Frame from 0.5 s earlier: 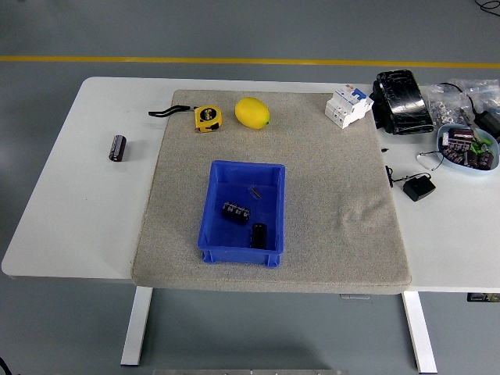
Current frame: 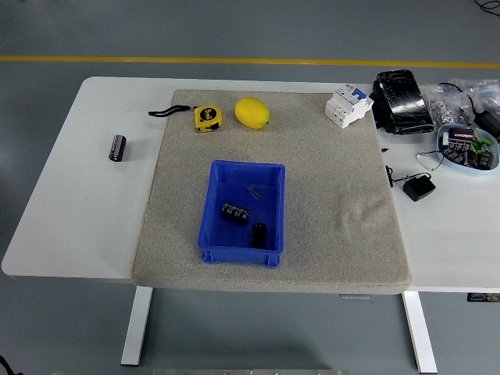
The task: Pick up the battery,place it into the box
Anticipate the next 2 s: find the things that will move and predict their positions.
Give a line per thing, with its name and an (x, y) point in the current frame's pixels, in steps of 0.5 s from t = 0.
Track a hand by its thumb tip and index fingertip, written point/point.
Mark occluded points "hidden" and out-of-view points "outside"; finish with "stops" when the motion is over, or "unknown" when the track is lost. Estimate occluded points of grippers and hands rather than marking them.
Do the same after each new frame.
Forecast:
right robot hand: outside outside outside (494, 167)/(477, 138) (486, 160)/(470, 127)

